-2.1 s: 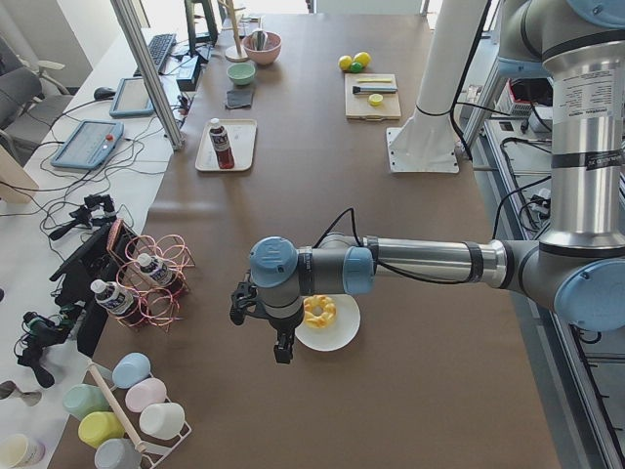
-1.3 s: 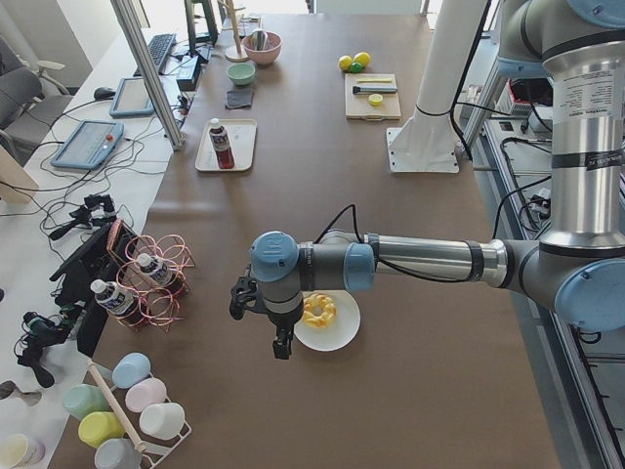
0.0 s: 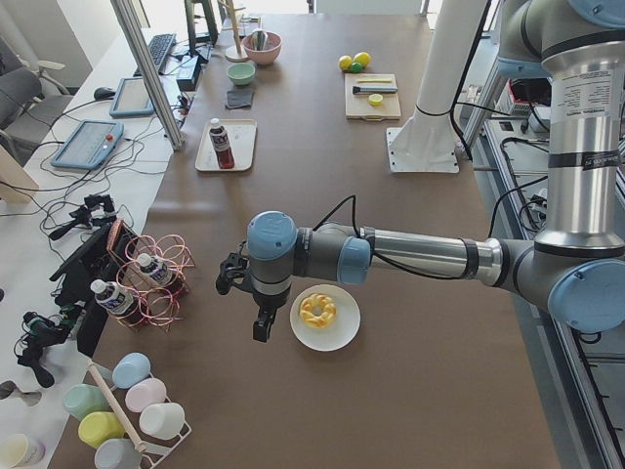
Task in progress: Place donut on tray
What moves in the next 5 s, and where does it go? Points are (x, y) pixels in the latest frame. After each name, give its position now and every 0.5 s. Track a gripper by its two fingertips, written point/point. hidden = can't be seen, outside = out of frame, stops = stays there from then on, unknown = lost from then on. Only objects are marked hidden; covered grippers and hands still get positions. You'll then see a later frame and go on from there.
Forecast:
white round plate: (325, 318) (325, 318) (325, 318) (325, 318) (325, 318) (325, 318) (325, 318) (325, 317) (323, 310) (320, 303) (307, 254)
golden twisted donut: (317, 311) (317, 311) (317, 311) (317, 311) (317, 311) (317, 311) (317, 311) (317, 310) (315, 303) (313, 296) hidden
robot's left gripper: (265, 335)/(278, 302) (273, 330)/(285, 296) (277, 333)/(288, 298) (285, 362)/(295, 327) (311, 371)/(319, 340) (315, 363)/(322, 336) (317, 360)/(322, 340) (315, 358)/(319, 343) (317, 351)/(317, 350) (311, 335)/(311, 335) (287, 286)/(287, 285)
robot's right gripper: (311, 12)/(313, 2) (309, 13)/(310, 3) (305, 14)/(303, 7) (304, 29)/(302, 22) (304, 42)/(302, 34) (304, 44)/(302, 36) (304, 44)/(302, 36) (303, 44)/(301, 35) (303, 44)/(301, 35) (301, 44)/(299, 35) (293, 51)/(293, 43)

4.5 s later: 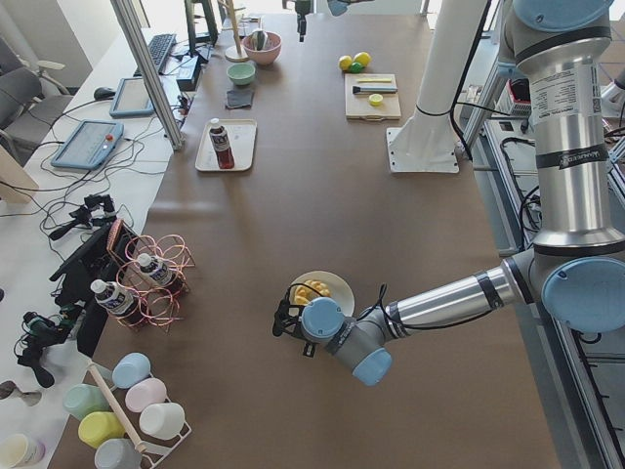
white round plate: (320, 303) (306, 253) (292, 202) (293, 168) (304, 143) (315, 118) (318, 108) (318, 104) stops
golden twisted donut: (312, 296) hidden hidden hidden hidden (314, 111) (314, 109) (314, 105) stops
robot's left gripper: (311, 334)/(311, 333) (286, 284)/(286, 284) (281, 233)/(281, 233) (290, 176)/(290, 175) (315, 140)/(315, 140) (326, 131)/(326, 130) (328, 118)/(328, 117) stops
robot's right gripper: (301, 44)/(299, 35) (293, 51)/(292, 43) (292, 67)/(293, 60) (297, 73)/(299, 67) (304, 77)/(305, 72) (311, 83)/(313, 79) (314, 85)/(316, 80) (319, 89)/(320, 85) (323, 91)/(324, 86) stops

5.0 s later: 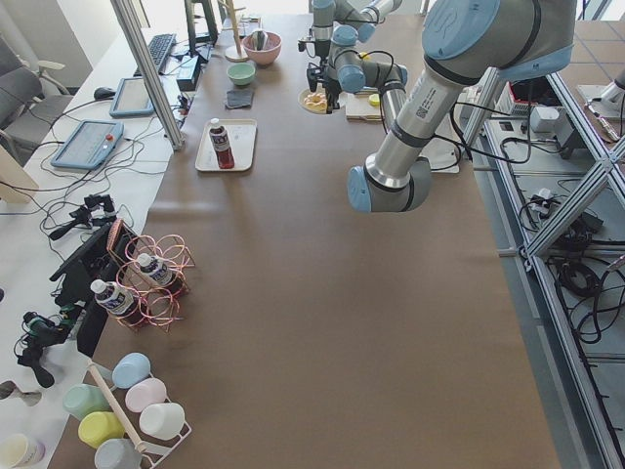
white round plate: (318, 100) (317, 98) (307, 98) (288, 101) (268, 105) (251, 113) (238, 126) (226, 138) stops
golden twisted donut: (314, 101) (314, 99) (305, 100) (285, 104) (265, 108) (248, 116) (232, 129) (219, 142) stops
robot's left gripper: (328, 115)/(328, 114) (329, 113)/(329, 113) (330, 117)/(328, 106) (326, 123)/(324, 103) (312, 140)/(313, 120) (288, 170)/(294, 149) (277, 187)/(285, 164) (275, 189)/(284, 166) (271, 195)/(280, 172) (247, 246)/(261, 220) (251, 312)/(264, 281)
robot's right gripper: (324, 90)/(324, 90) (323, 87)/(323, 87) (322, 84)/(322, 84) (316, 85)/(317, 85) (286, 91)/(286, 91) (257, 99)/(258, 99) (241, 114)/(242, 114) (238, 125)/(239, 124) (236, 115)/(243, 107) (256, 79)/(261, 69) (286, 33)/(287, 24)

